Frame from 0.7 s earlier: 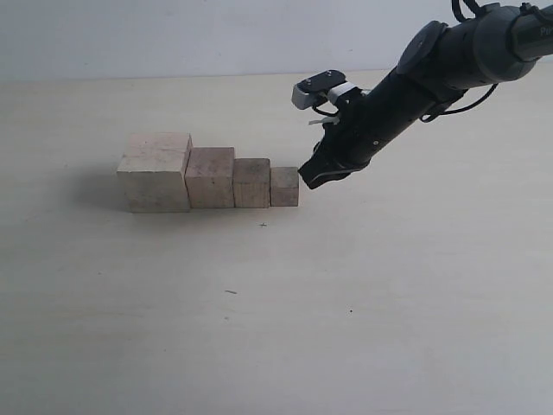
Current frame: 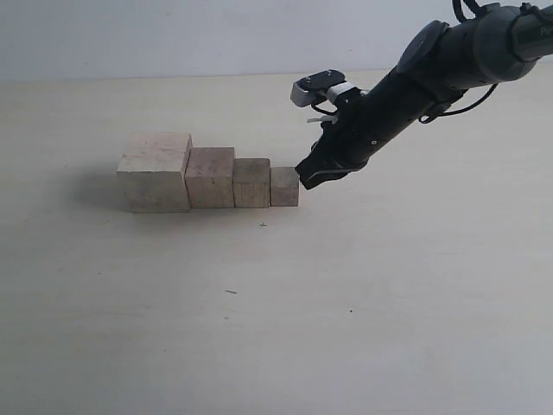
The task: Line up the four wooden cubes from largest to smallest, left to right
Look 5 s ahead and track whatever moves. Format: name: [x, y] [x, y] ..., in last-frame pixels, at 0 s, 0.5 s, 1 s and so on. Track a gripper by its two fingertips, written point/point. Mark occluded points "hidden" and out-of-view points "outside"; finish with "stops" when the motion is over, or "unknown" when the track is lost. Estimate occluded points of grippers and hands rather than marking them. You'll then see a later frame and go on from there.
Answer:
robot's right gripper: [304, 182]/[304, 182] [303, 182]/[303, 182] [314, 151]/[315, 151] [384, 59]/[385, 59] outside outside outside outside outside outside outside

